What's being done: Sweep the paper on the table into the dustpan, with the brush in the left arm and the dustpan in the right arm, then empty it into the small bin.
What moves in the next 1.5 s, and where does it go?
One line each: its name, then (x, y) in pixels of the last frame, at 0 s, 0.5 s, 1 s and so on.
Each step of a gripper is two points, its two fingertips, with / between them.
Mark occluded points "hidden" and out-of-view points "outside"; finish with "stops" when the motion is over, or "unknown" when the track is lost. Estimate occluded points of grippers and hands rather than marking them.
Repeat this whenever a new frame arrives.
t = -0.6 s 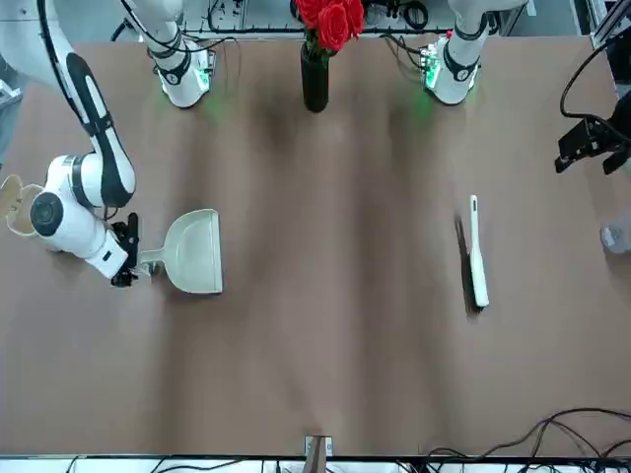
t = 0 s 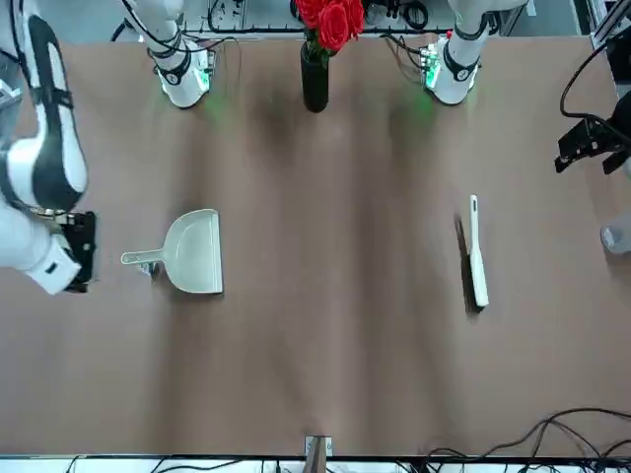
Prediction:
left gripper: (95, 276)/(85, 291) (56, 284)/(36, 297) (54, 241)/(15, 282) (57, 236)/(5, 251)

